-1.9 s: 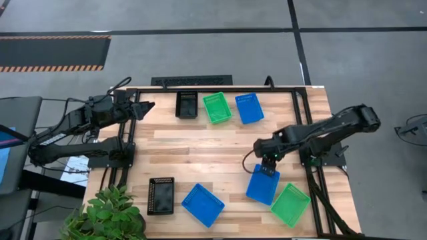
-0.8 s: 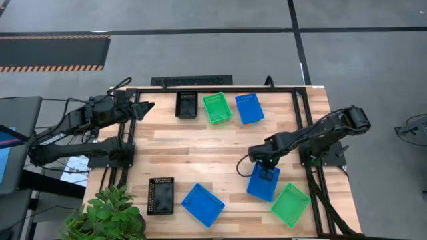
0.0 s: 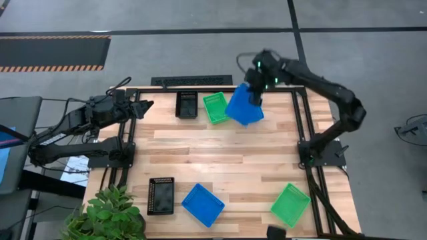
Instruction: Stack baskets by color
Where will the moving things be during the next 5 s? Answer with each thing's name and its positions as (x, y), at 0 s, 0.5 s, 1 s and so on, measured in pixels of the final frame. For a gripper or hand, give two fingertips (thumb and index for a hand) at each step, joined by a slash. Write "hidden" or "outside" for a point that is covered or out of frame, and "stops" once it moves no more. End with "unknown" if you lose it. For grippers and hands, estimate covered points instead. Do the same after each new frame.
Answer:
blue plastic basket: (243, 105) (250, 100) (253, 103) (253, 104) (253, 106) (253, 107) (251, 107) stops
human hand: outside (288, 236)/(282, 223) (285, 235)/(275, 219) (283, 236)/(272, 221) (282, 237)/(270, 221) (282, 236)/(270, 220) (281, 235)/(270, 218) (280, 235)/(270, 217) outside outside outside
robot's left gripper: (147, 101)/(153, 102) (145, 99)/(151, 100) (145, 99)/(151, 100) (145, 99)/(151, 100) (145, 100)/(151, 100) (145, 100)/(151, 100) (145, 100)/(151, 100) (145, 100)/(151, 100) (149, 105)/(154, 106) (153, 112)/(157, 115) (157, 113)/(158, 117)
robot's right gripper: (245, 90)/(246, 90) (249, 84)/(249, 83) (249, 89)/(249, 88) (248, 90)/(248, 89) (246, 90)/(246, 89) (248, 93)/(247, 92) (247, 93)/(246, 90) (246, 91)/(245, 87) (241, 79)/(241, 75) (239, 97)/(239, 92) (244, 103)/(244, 98)

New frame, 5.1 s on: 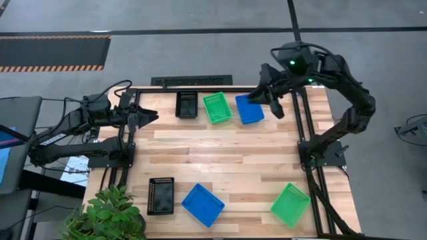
robot's left gripper: (157, 113)/(159, 116) (157, 111)/(158, 115) (157, 111)/(159, 115) (158, 115)/(153, 119) (148, 94)/(140, 101) (102, 74)/(91, 88) (108, 73)/(96, 85) (109, 66)/(99, 75) (166, 116)/(169, 120) (171, 138)/(174, 144) (165, 147)/(167, 155)
robot's right gripper: (247, 103)/(247, 98) (259, 101)/(258, 96) (264, 100)/(263, 94) (264, 108)/(262, 102) (277, 91)/(276, 84) (310, 83)/(308, 75) (331, 77)/(330, 69) (344, 73)/(343, 65) (309, 83)/(308, 77) (260, 99)/(260, 95) (233, 138)/(234, 134)

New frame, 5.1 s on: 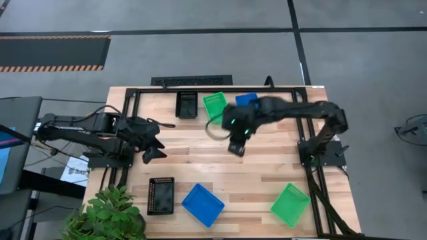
blue plastic basket: (203, 205) (203, 205) (189, 221) (184, 227) stops
robot's left gripper: (164, 148)/(166, 156) (164, 150)/(166, 159) (164, 148)/(167, 157) (163, 159)/(164, 167) (161, 183)/(159, 193) stops
robot's right gripper: (229, 146)/(231, 142) (217, 185)/(220, 175) (210, 195)/(215, 185) (207, 197)/(211, 187) (192, 214)/(196, 203) (189, 222)/(194, 213) (184, 226)/(190, 217) (184, 224)/(189, 215) (184, 227)/(189, 219) (179, 237)/(184, 229) (182, 233)/(184, 230)

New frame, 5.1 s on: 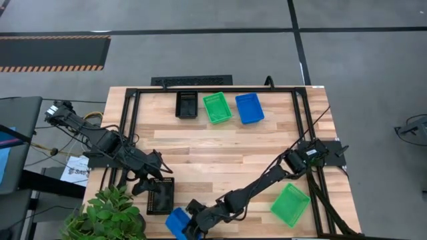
blue plastic basket: (183, 227) (211, 185) (237, 129) (248, 102) (252, 96) (251, 101) (248, 105) (247, 107) (246, 109) stops
robot's left gripper: (163, 181)/(160, 191) (167, 176)/(165, 187) (176, 152)/(178, 159) (179, 126)/(183, 131) (178, 112)/(182, 115) (177, 109)/(181, 111) (176, 108)/(181, 110) (176, 108)/(181, 110) (176, 113)/(180, 115) (176, 116)/(180, 119) (176, 116)/(180, 118)
robot's right gripper: (182, 232)/(182, 231) (200, 201)/(200, 201) (236, 139)/(236, 139) (241, 99)/(241, 99) (245, 105)/(246, 105) (243, 104)/(243, 104) (240, 112)/(241, 112) (238, 115)/(240, 114) (237, 113)/(246, 108) (269, 165)/(277, 157) (290, 188)/(299, 182)

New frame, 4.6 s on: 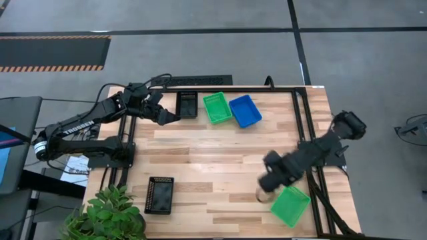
green plastic basket: (290, 205) (290, 205) (290, 205) (275, 194) (250, 140) (229, 96) (220, 84) (218, 91) (216, 97) (217, 102) (219, 105)
human hand: outside outside outside outside outside (268, 237)/(258, 222) (262, 236)/(251, 220) (251, 235)/(240, 217) (240, 233)/(230, 215) (237, 235)/(226, 217) (236, 235)/(225, 219)
robot's right gripper: (276, 175)/(285, 168) (290, 191)/(299, 185) (295, 195)/(301, 190) (291, 190)/(292, 190) (261, 136)/(261, 136) (242, 78)/(242, 77) (213, 71)/(213, 70) (213, 83)/(213, 82) (215, 81)/(215, 81) (215, 86)/(215, 85) (215, 90)/(215, 90)

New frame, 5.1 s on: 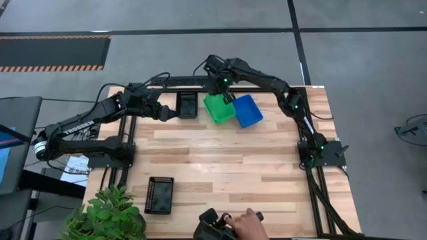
human hand: (236, 235)/(225, 219) (238, 234)/(228, 216) (238, 233)/(228, 214) (238, 232)/(228, 213) (239, 231)/(228, 209) (239, 231)/(227, 207) (236, 234)/(225, 212) (236, 235)/(226, 214) (238, 234)/(228, 215) (241, 233)/(231, 215) (242, 233)/(231, 213)
robot's right gripper: (216, 91)/(216, 91) (217, 89)/(217, 89) (217, 89)/(217, 88) (219, 91)/(217, 88) (219, 91)/(216, 85) (216, 86)/(214, 77) (213, 93)/(211, 85) (211, 90)/(210, 83) (213, 90)/(213, 87) stops

